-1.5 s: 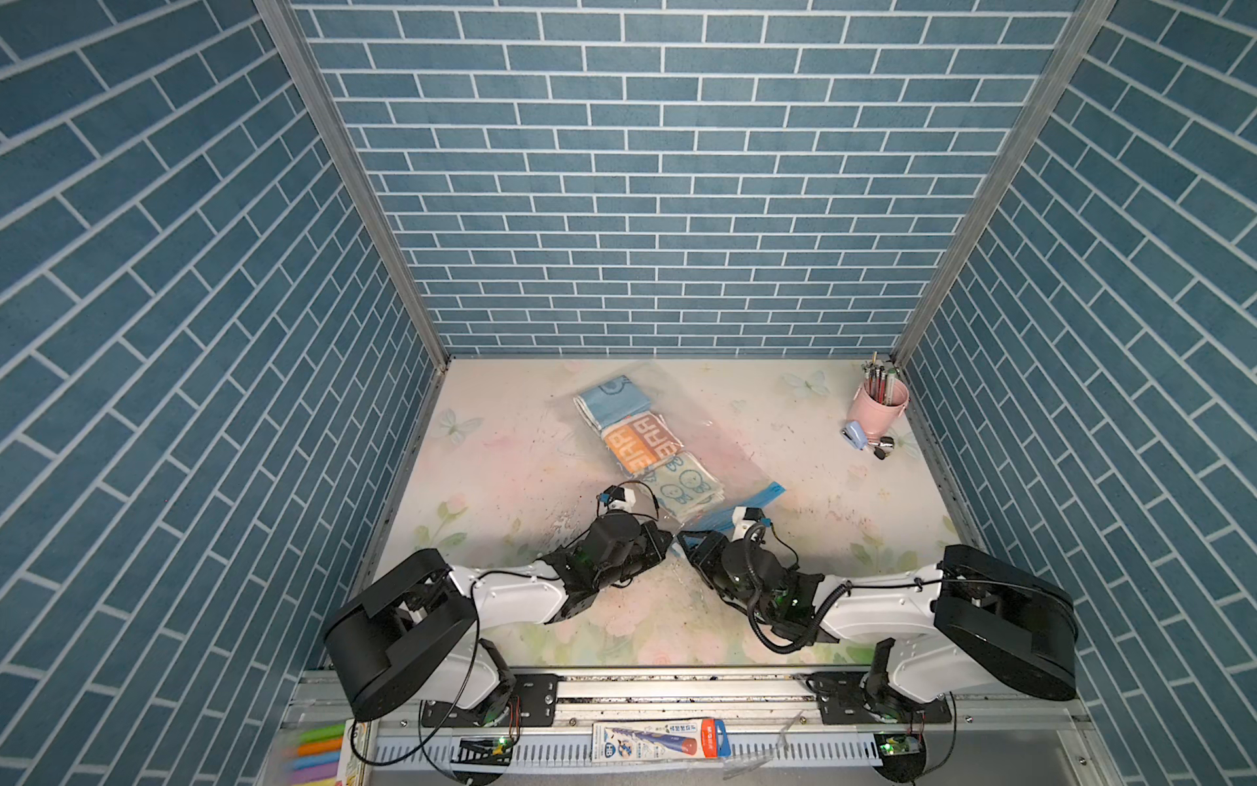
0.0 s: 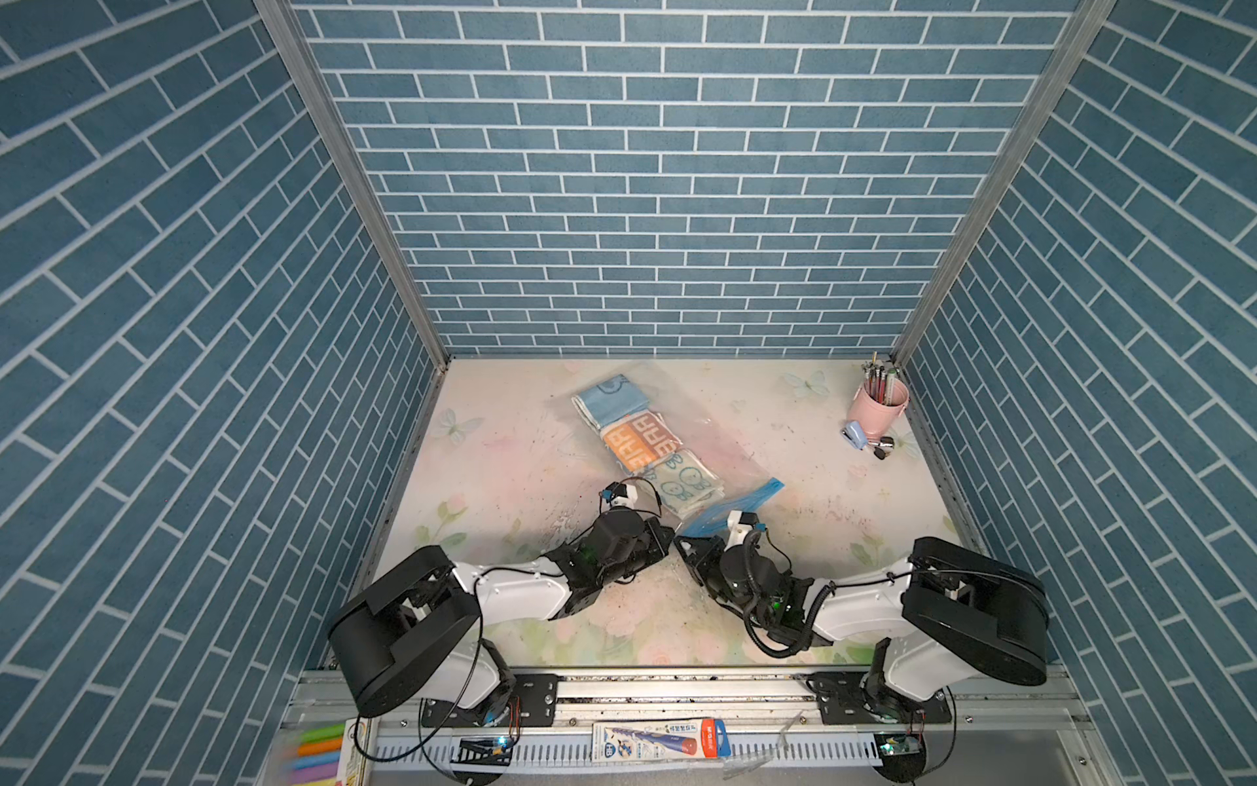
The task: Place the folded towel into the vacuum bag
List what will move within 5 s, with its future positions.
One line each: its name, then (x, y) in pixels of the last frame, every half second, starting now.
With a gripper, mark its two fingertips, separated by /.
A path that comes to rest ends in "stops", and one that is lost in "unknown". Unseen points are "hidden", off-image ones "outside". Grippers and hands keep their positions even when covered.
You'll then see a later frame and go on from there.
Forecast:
robot's left gripper: (672, 532)/(673, 532) (675, 531)/(675, 531) (674, 530)/(674, 530) (675, 531)/(675, 531) (675, 532)/(675, 532) (671, 533)/(671, 533) (648, 544)/(652, 542) (636, 562)/(645, 557) stops
robot's right gripper: (677, 539)/(678, 541) (682, 537)/(683, 539) (684, 535)/(685, 538) (686, 534)/(687, 536) (687, 534)/(688, 536) (690, 527)/(695, 536) (695, 524)/(708, 541) (674, 534)/(682, 541) (669, 538)/(669, 538) stops

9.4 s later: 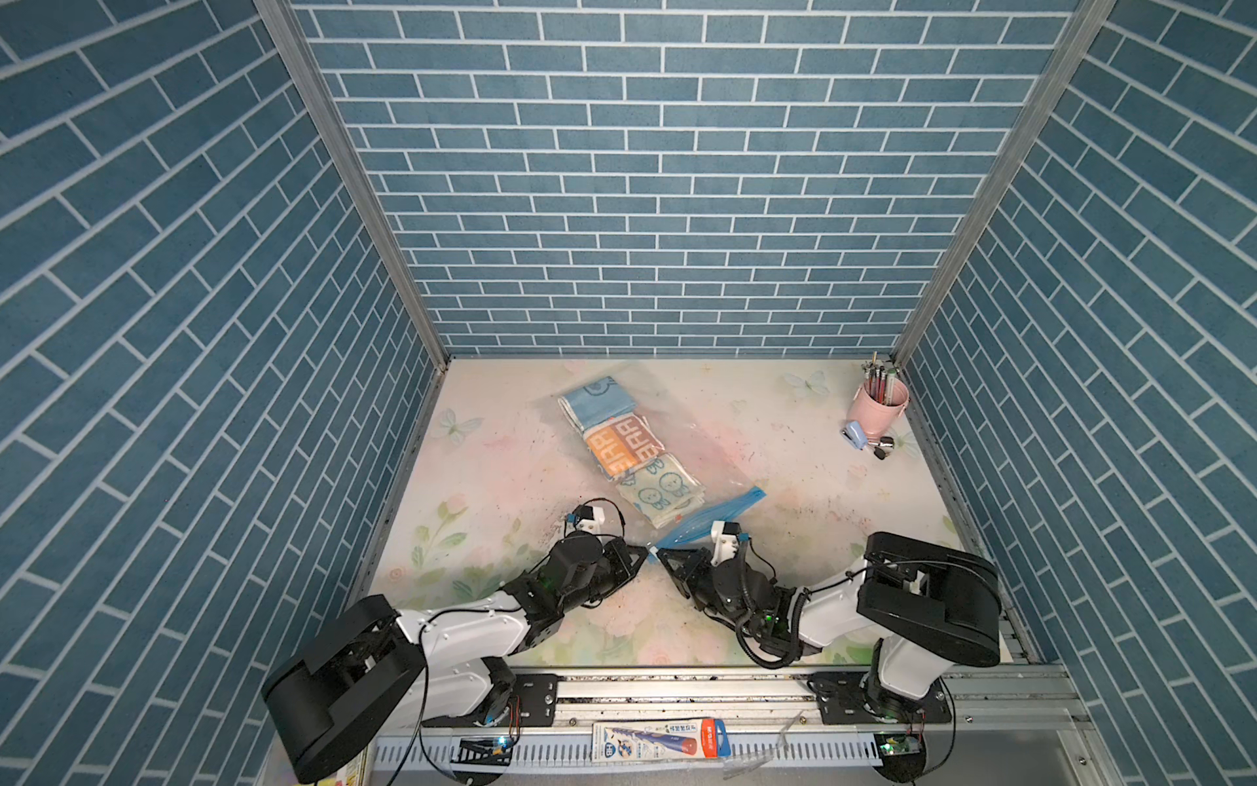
robot's left gripper: (646, 552)/(646, 552) (647, 549)/(648, 549) (649, 547)/(649, 547) (649, 547)/(649, 547) (649, 543)/(649, 543) (644, 545)/(644, 545) (635, 555)/(646, 546) (641, 559)/(654, 549) (661, 567)/(672, 559) stops
robot's right gripper: (660, 552)/(661, 554) (653, 542)/(659, 554) (652, 546)/(654, 551) (654, 545)/(655, 547) (657, 541)/(657, 543) (675, 542)/(677, 544) (684, 547)/(685, 550) (691, 537)/(699, 551) (693, 543)/(694, 544) (682, 542)/(682, 542) (677, 539)/(678, 539)

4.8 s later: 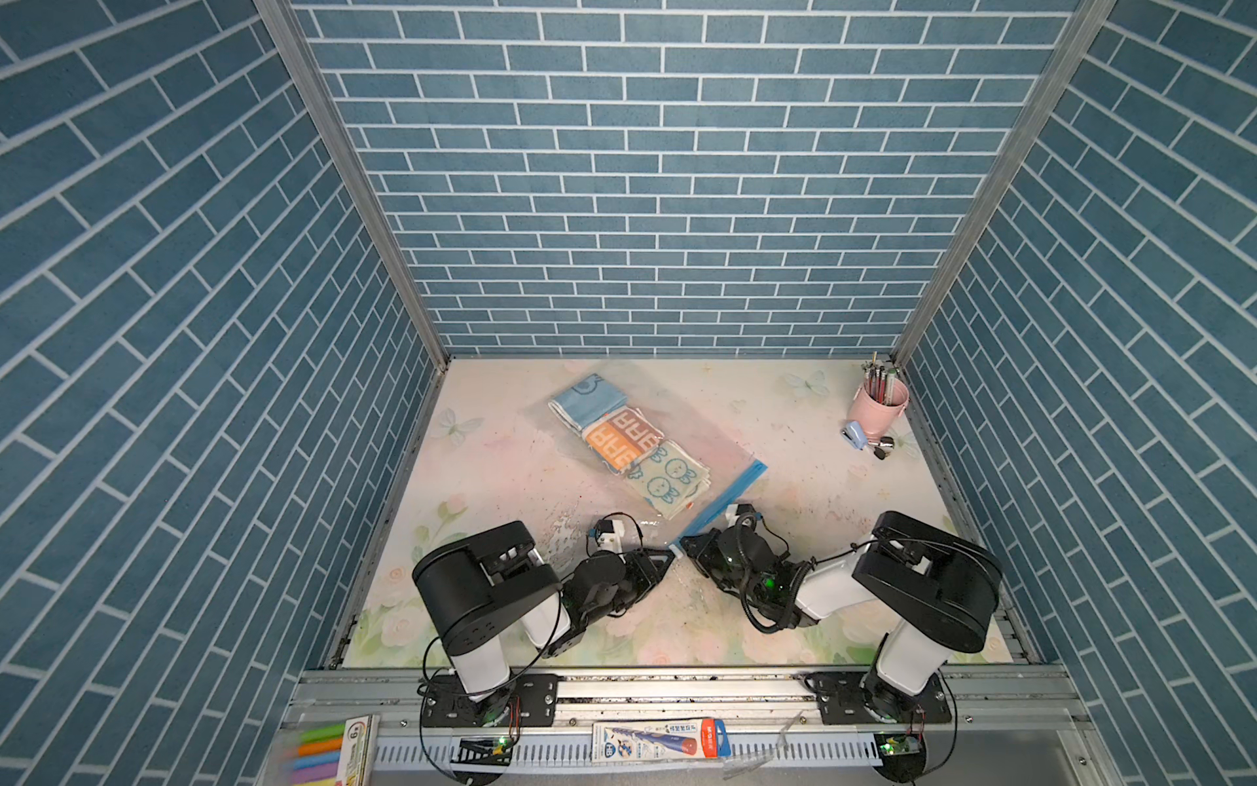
robot's left gripper: (665, 564)/(673, 555) (666, 556)/(670, 551) (667, 553)/(667, 553) stops

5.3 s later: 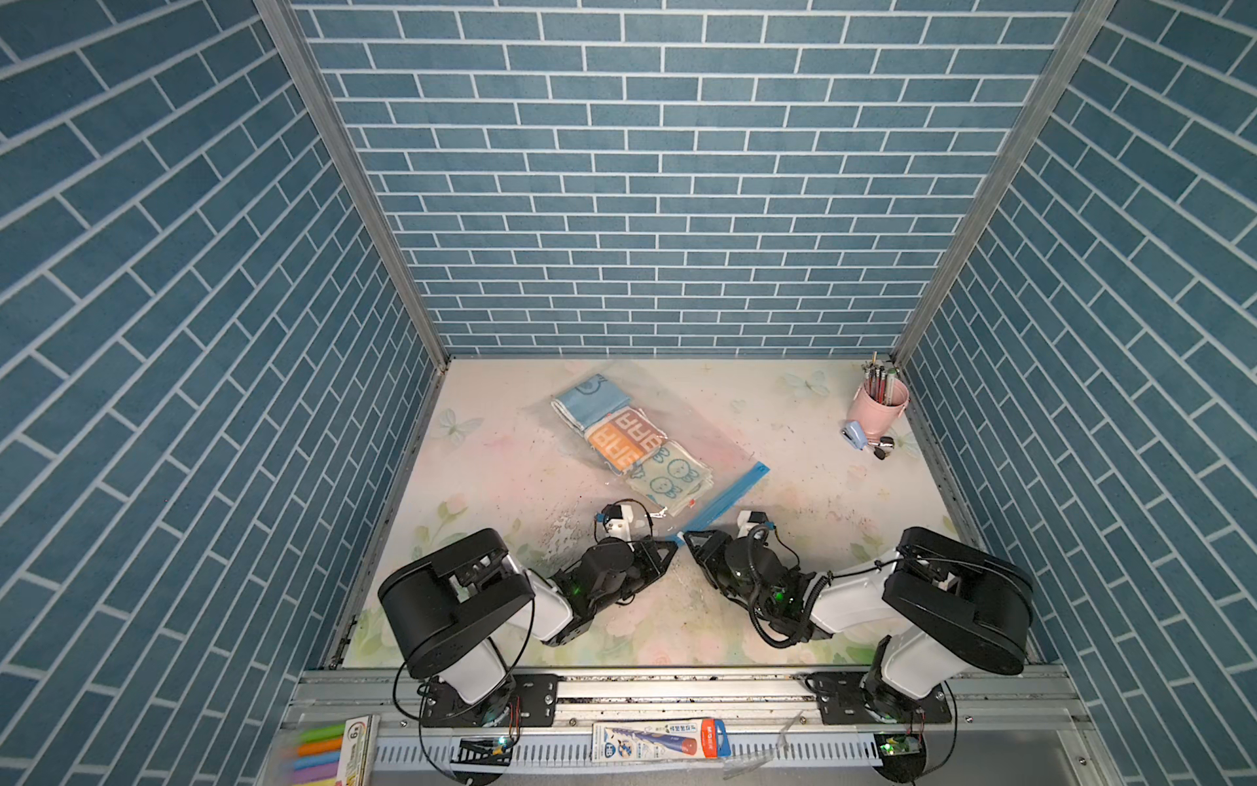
clear vacuum bag with blue zip strip: (660, 448) (660, 446) (659, 445) (658, 444) (663, 448) (669, 450) (674, 452) stops
folded blue, orange and cream towel: (632, 444) (632, 442) (631, 441) (631, 440) (637, 445) (643, 448) (650, 450) stops
robot's left gripper: (675, 546)/(675, 545) (677, 543)/(677, 543) (678, 542)/(678, 542) (675, 537)/(675, 537) (675, 542)/(675, 541) (677, 544)/(677, 543) (676, 544)/(676, 543) (663, 542)/(664, 542) (647, 552)/(662, 543) (659, 559)/(675, 550) (680, 561)/(691, 553)
robot's right gripper: (685, 535)/(693, 548) (678, 534)/(681, 541) (680, 531)/(681, 534) (679, 526)/(680, 528) (683, 530)/(684, 532) (691, 532)/(691, 534) (700, 530)/(701, 533) (745, 534)/(746, 537) (722, 534)/(724, 537) (722, 539)/(731, 551) (718, 531)/(725, 542)

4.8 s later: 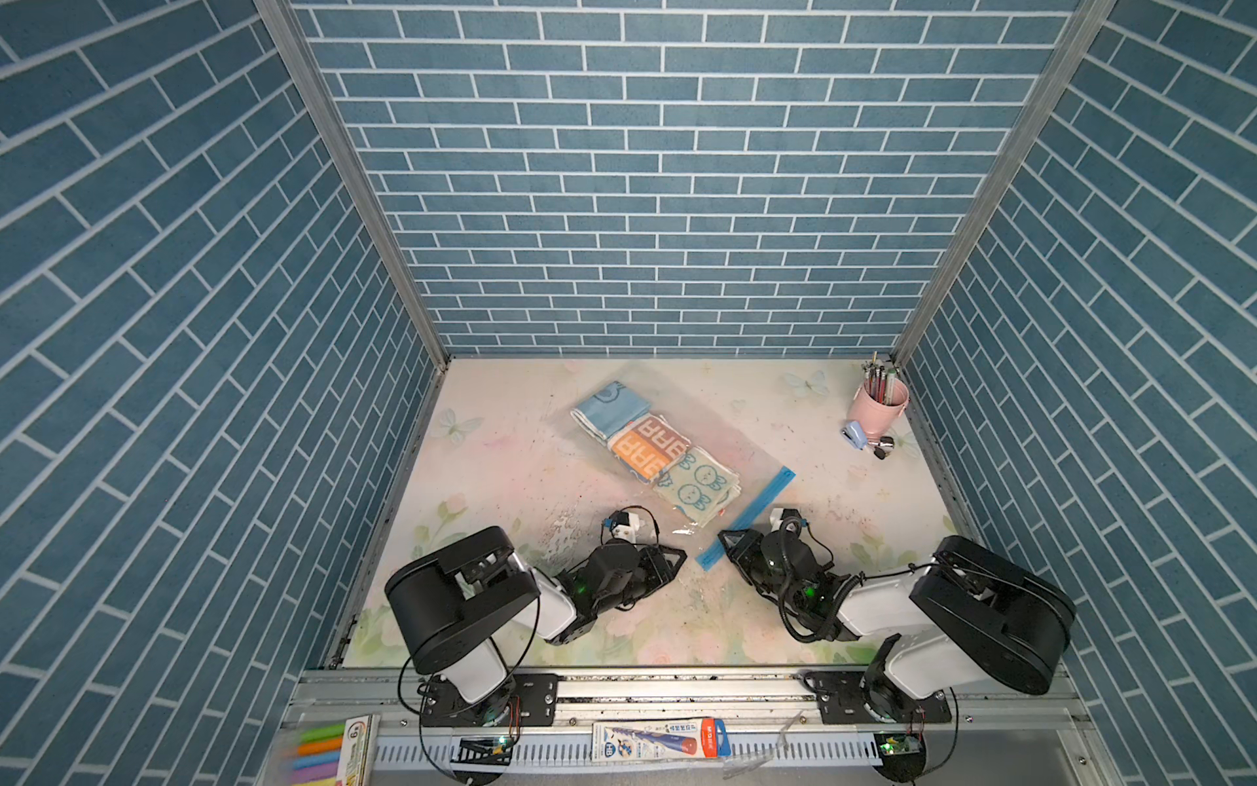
robot's left gripper: (673, 565)/(685, 556) (688, 557)/(697, 549) (705, 556)/(714, 548) (713, 554)/(721, 547) (716, 550)/(719, 547) (716, 547)/(716, 546) (716, 547)/(716, 547) (712, 544)/(712, 544) (705, 543)/(706, 543) stops

